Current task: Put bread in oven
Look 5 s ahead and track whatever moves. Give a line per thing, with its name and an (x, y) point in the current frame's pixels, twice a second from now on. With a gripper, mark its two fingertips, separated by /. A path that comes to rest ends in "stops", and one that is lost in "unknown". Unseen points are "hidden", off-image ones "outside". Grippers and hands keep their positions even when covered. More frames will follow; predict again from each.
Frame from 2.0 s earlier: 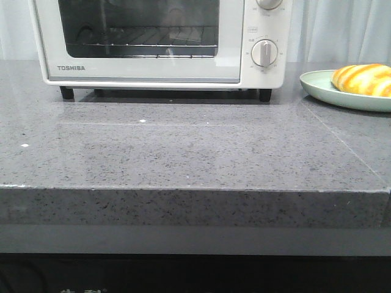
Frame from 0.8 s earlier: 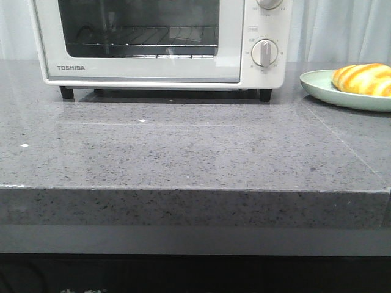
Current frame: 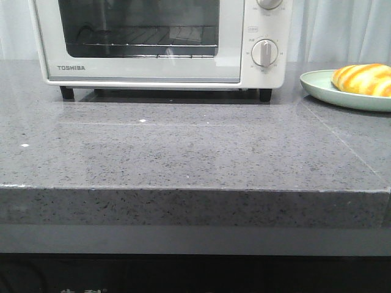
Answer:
white oven door with glass window: (141, 38) (141, 38) (141, 38) (141, 38) (141, 38) (140, 39) (128, 52) (127, 105) stops
robot's left gripper: outside outside outside outside outside outside (72, 2)/(72, 2) outside outside stops
robot's right gripper: outside outside outside outside outside outside outside outside outside (378, 82)/outside (374, 97)/outside

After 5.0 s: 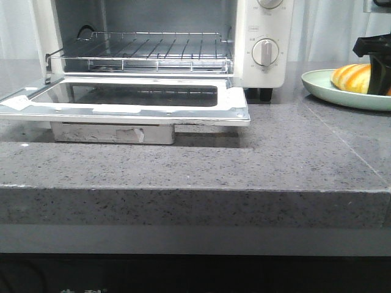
yellow croissant bread: (365, 80) (366, 60) (373, 7) hidden (206, 10) (160, 22) (167, 29) (172, 32) stops
robot's right gripper: (374, 97)/outside (384, 76)/outside outside outside/(358, 3) (181, 29)/(211, 34) (159, 32)/(183, 29) (165, 44)/(186, 41) (161, 46)/(194, 40) (132, 22)/(180, 15) (207, 0)/outside outside

